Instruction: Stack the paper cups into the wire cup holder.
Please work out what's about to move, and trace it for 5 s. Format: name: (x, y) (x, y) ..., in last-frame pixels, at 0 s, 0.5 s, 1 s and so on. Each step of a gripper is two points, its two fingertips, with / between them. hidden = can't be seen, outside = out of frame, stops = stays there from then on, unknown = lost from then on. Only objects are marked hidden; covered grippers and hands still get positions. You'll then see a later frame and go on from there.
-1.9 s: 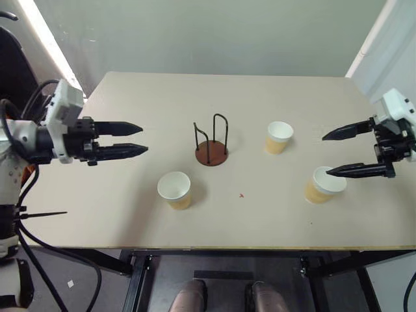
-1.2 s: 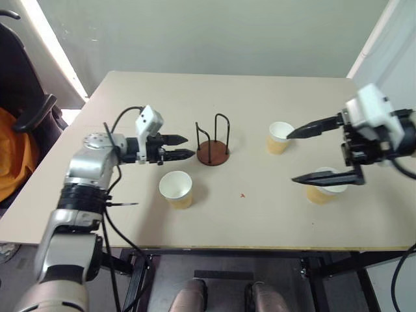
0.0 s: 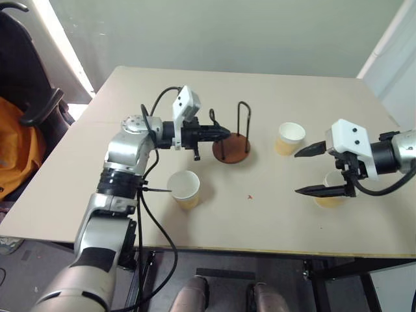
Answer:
wire cup holder with wooden base: (231, 136) (250, 175) (251, 182) (252, 187) (252, 187) (250, 187) (247, 187) stops
yellow and white paper cup: (334, 189) (333, 189) (335, 189) (335, 189) (335, 189) (307, 160) (279, 131) (262, 157) (255, 166) (248, 176) (247, 177)
yellow and white paper cup: (289, 138) (287, 138) (288, 138) (289, 139) (289, 139) hidden hidden (280, 137) (279, 136) (278, 136) (276, 124)
yellow and white paper cup: (185, 189) (187, 189) (187, 189) (187, 189) (187, 189) (183, 189) (180, 190) (179, 191) (178, 191) stops
left gripper: (230, 132)/(231, 135) (250, 171)/(250, 174) (248, 176)/(248, 192) (236, 166)/(237, 190) (213, 120)/(216, 149) (213, 127)/(215, 155) (213, 135)/(215, 161) (210, 131)/(214, 156) (207, 126)/(213, 150) (205, 120)/(213, 144) (202, 124)/(209, 149)
right gripper: (294, 156)/(294, 191) (296, 166)/(298, 201) (298, 168)/(299, 202) (311, 173)/(312, 206) (334, 181)/(330, 210) (313, 156)/(307, 176) (292, 132)/(285, 142) (280, 139)/(275, 155) (282, 127)/(280, 149) (285, 114)/(285, 142) (284, 115)/(283, 136)

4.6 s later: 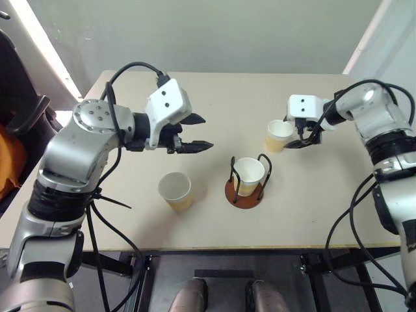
wire cup holder with wooden base: (246, 185) (245, 185) (244, 186) (244, 185) (244, 184) (245, 184) (246, 185) (247, 184) (251, 184) (256, 186) (260, 188)
yellow and white paper cup: (248, 176) (247, 177) (245, 177) (245, 177) (245, 176) (247, 177) (248, 177) (249, 177) (253, 178) (258, 180) (263, 181)
yellow and white paper cup: (278, 135) (275, 122) (272, 108) (261, 130) (254, 153) (251, 165) (249, 172) (250, 172) (255, 173) (260, 175) (265, 177)
yellow and white paper cup: (176, 191) (175, 192) (173, 192) (173, 192) (174, 190) (174, 189) (175, 189) (176, 188) (186, 181) (225, 162) (257, 146)
left gripper: (206, 121)/(214, 145) (201, 125)/(208, 150) (196, 129)/(202, 155) (195, 134)/(200, 160) (192, 138)/(196, 164) (180, 146)/(179, 171) (177, 161)/(172, 181) (184, 170)/(180, 181) (195, 165)/(196, 169) (236, 143)/(235, 149) (270, 125)/(270, 132)
right gripper: (283, 120)/(283, 147) (284, 114)/(283, 133) (285, 108)/(282, 119) (273, 133)/(270, 140) (260, 152)/(260, 161) (241, 140)/(243, 163) (228, 140)/(231, 172) (243, 143)/(245, 176) (274, 146)/(275, 179) (307, 147)/(303, 180) (332, 150)/(324, 184)

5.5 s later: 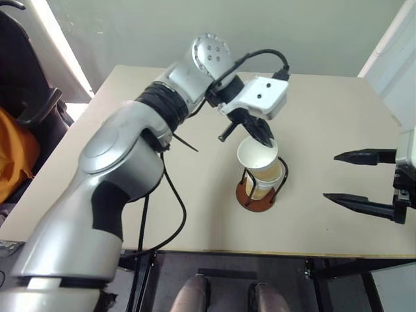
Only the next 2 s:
wire cup holder with wooden base: (260, 188) (260, 188) (259, 188) (254, 187) (246, 184)
yellow and white paper cup: (263, 181) (263, 181) (262, 181) (255, 181) (247, 177)
yellow and white paper cup: (265, 177) (265, 177) (263, 177) (257, 176) (248, 173)
yellow and white paper cup: (259, 159) (268, 166) (264, 172) (258, 171) (249, 168)
left gripper: (274, 141)/(272, 147) (281, 143)/(272, 155) (258, 120)/(248, 142) (152, 137)/(156, 157) (125, 162)/(135, 175)
right gripper: (333, 158)/(323, 194) (329, 160)/(320, 199) (314, 154)/(309, 190) (306, 138)/(303, 164) (299, 138)/(296, 162)

